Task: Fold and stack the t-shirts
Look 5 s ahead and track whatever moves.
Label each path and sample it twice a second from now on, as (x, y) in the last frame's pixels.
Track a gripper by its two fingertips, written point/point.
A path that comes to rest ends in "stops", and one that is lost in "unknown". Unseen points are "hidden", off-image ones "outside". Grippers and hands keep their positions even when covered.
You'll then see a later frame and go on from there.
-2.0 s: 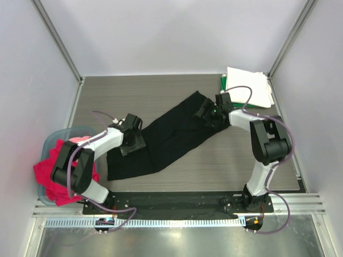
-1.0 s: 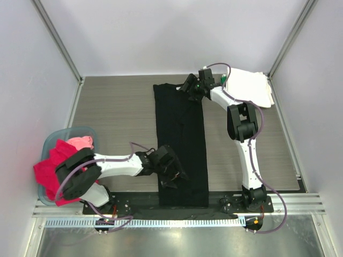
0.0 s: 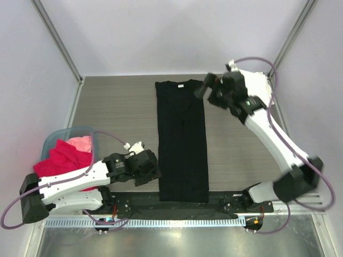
black t-shirt: (182, 142) (182, 142) (182, 142) (182, 142) (182, 137) (181, 126) (181, 120) stops
robot's left gripper: (149, 181)/(162, 175) (158, 195)/(170, 193) (156, 199)/(167, 195) (163, 197)/(167, 195) (166, 189)/(166, 189) (159, 164)/(159, 164) (160, 138)/(160, 138) (160, 130)/(160, 130) (161, 128)/(163, 127) (150, 104)/(158, 100) (141, 148)/(149, 144)
robot's right gripper: (196, 93)/(212, 100) (207, 174)/(221, 180) (202, 191)/(213, 196) (203, 196)/(205, 197) (206, 188)/(206, 188) (205, 158)/(205, 158) (204, 134)/(204, 134) (203, 128)/(203, 128) (203, 126)/(204, 126) (202, 88)/(211, 91) (188, 136)/(196, 137)

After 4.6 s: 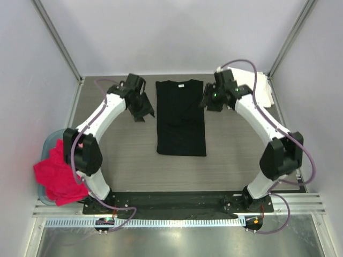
robot's left gripper: (146, 121)/(154, 116) (142, 150)/(150, 146) (150, 151)/(158, 147) (157, 155)/(161, 153) (152, 156)/(159, 152) (151, 155)/(155, 153) (149, 155)/(155, 152) (153, 155)/(158, 152) (150, 151)/(157, 146) (156, 153)/(159, 151) (160, 151)/(160, 151)
robot's right gripper: (199, 107)/(207, 110) (188, 135)/(196, 136) (201, 144)/(212, 146) (208, 153)/(219, 156) (206, 153)/(217, 156) (201, 154)/(211, 158) (199, 153)/(208, 156) (198, 152)/(206, 156) (198, 152)/(206, 155) (199, 153)/(206, 155) (202, 156)/(204, 156)

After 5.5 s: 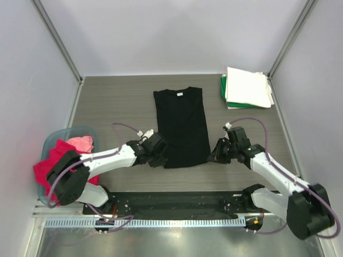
black t-shirt: (182, 128) (182, 137) (180, 129) (180, 126) (179, 124) (179, 124) (178, 126) (176, 128) (176, 128) (176, 129) (180, 126)
robot's left gripper: (165, 163)/(165, 163) (165, 168)/(165, 168) (155, 143)/(155, 143) (153, 117)/(153, 117) (147, 104)/(155, 97) (140, 120)/(148, 113) (132, 144)/(141, 138) (125, 147)/(135, 142) (118, 148)/(128, 145) (115, 146)/(125, 142) (114, 146)/(124, 142)
robot's right gripper: (208, 160)/(208, 160) (213, 156)/(213, 156) (212, 134)/(212, 134) (206, 110)/(206, 110) (194, 92)/(204, 97) (199, 117)/(209, 121) (199, 142)/(200, 142) (187, 143)/(202, 146) (201, 118)/(212, 124) (197, 118)/(204, 122) (198, 121)/(199, 121)

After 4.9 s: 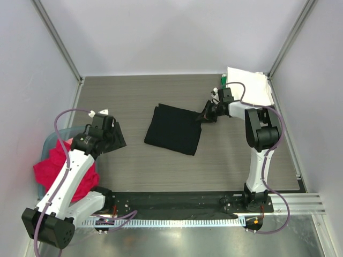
black t-shirt: (175, 129) (196, 118) (217, 106) (227, 92) (233, 81) (239, 78) (240, 79) (243, 79) (244, 81) stops
robot's left gripper: (115, 146)/(125, 143) (114, 146)/(124, 142) (115, 146)/(124, 142) (115, 145)/(124, 142) (115, 145)/(124, 142) (115, 145)/(124, 142) (115, 146)/(124, 143) (117, 147)/(125, 144) (118, 148)/(127, 146) (116, 148)/(126, 146) (107, 145)/(124, 139)
robot's right gripper: (197, 121)/(197, 121) (209, 104)/(210, 104) (226, 89)/(226, 89) (235, 69)/(235, 69) (242, 62)/(243, 62) (248, 58)/(248, 58) (252, 57)/(252, 57) (257, 55)/(257, 55) (260, 64)/(261, 64) (264, 56)/(282, 58) (266, 68)/(285, 76)

